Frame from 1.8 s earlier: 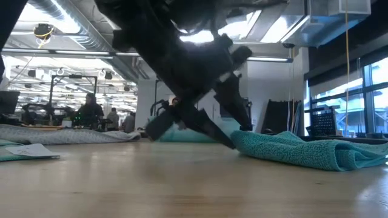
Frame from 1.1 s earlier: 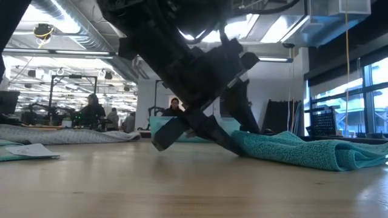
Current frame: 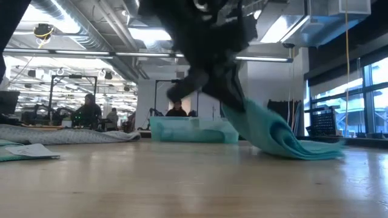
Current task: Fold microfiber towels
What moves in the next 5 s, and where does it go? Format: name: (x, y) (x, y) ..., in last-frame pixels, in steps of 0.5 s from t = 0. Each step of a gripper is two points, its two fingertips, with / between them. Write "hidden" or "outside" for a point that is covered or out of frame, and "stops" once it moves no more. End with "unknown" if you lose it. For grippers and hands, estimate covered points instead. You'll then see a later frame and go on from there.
teal microfiber towel: (276, 136) (226, 88) (189, 85) (189, 100) (187, 115) (185, 120) stops
robot's left gripper: (245, 112)/(245, 112) (220, 57)/(220, 57) (190, 58)/(190, 58) (186, 82)/(186, 82) (183, 102)/(183, 102) (178, 114)/(178, 113) (177, 111)/(178, 112) (183, 101)/(185, 101) (190, 111)/(192, 114) (185, 125)/(189, 125) (199, 104)/(203, 106)

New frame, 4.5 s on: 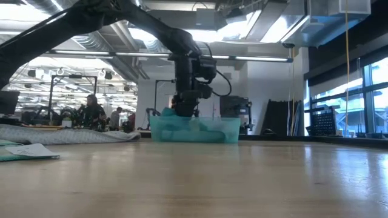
robot's left gripper: (185, 125)/(189, 125) (199, 104)/(203, 106) (191, 48)/(196, 45) outside outside outside outside outside outside outside (83, 30)/(87, 26)
robot's right gripper: outside outside outside (186, 27)/(190, 34) (187, 97)/(188, 99) (194, 116)/(194, 116) (201, 117)/(201, 117) (194, 125)/(194, 125) (198, 122)/(198, 122) (187, 73)/(187, 73) (209, 33)/(209, 34)

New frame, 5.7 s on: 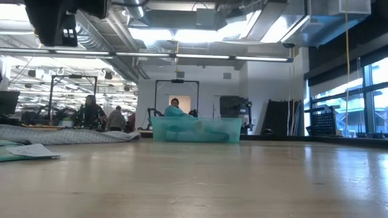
pale green microfiber towel: (15, 151) (15, 151) (15, 151) (15, 151) (15, 151) (51, 147) (95, 141) (140, 136) (199, 128) (216, 134) (222, 144)
gray microfiber towel: (61, 135) (61, 135) (61, 135) (61, 135) (61, 135) hidden hidden hidden (103, 134) stops
robot's left gripper: (50, 45)/(50, 44) (26, 88)/(26, 88) (20, 133)/(15, 132) (39, 145)/(15, 139) (26, 161)/outside outside (41, 125)/(40, 124) (169, 58)/(169, 58) (206, 61)/(206, 61) (209, 88)/(209, 87) (151, 114)/(151, 113)

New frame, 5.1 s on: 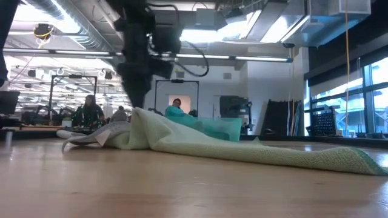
pale green microfiber towel: (223, 147) (223, 147) (225, 148) (232, 150) (233, 151) (233, 151) (233, 151) (233, 151) (233, 150) (224, 133) (212, 119)
gray microfiber towel: (106, 134) (100, 134) (94, 134) (86, 134) stops
robot's left gripper: (141, 115)/(140, 115) (113, 141)/(111, 140) (92, 137)/(91, 141) (103, 104)/(105, 105) (130, 34)/(134, 27) outside outside outside outside stops
robot's right gripper: outside outside outside (296, 41)/(297, 43) (231, 80)/(235, 86) (241, 123)/(247, 126) (248, 136)/(255, 138) (250, 141)/(257, 145) (247, 142)/(250, 144) (222, 95)/(222, 96) outside

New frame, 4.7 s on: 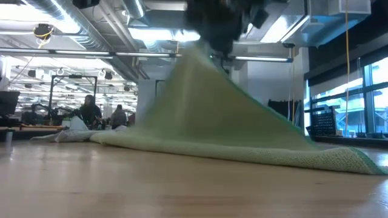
pale green microfiber towel: (217, 122) (209, 116) (201, 110) (193, 104) (188, 107) (188, 135) (193, 173) (233, 177) (272, 170) (288, 167) (288, 167)
robot's left gripper: outside outside outside outside outside outside outside outside (131, 8)/outside (167, 87)/(172, 80) (187, 111)/(191, 104)
robot's right gripper: (199, 45)/(199, 46) outside outside outside outside outside (251, 97)/(259, 118) (342, 163)/(333, 163) outside (369, 75)/(361, 88) outside/(384, 80)

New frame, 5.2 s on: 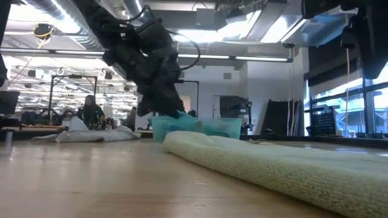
pale green microfiber towel: (288, 167) (288, 167) (288, 168) (288, 168) (288, 168) (288, 168) (288, 168) (286, 167) (285, 166) (282, 164) (278, 162)
robot's left gripper: (181, 116)/(184, 110) (169, 125)/(174, 118) (172, 142)/(177, 132) (175, 130)/(180, 116) (176, 114)/(174, 106) (166, 124)/(166, 119) (169, 139)/(166, 133) (167, 146)/(166, 136) (177, 140)/(177, 128) (189, 123)/(189, 117) (166, 108)/(166, 108)
robot's right gripper: (387, 59)/(375, 79) (373, 62)/(363, 83) (375, 56)/(365, 81) (359, 85)/(354, 102) (370, 89)/(361, 106) (358, 85)/(350, 103) (367, 82)/(357, 102) (369, 80)/(358, 101) (372, 79)/(360, 100) (371, 80)/(359, 102) outside

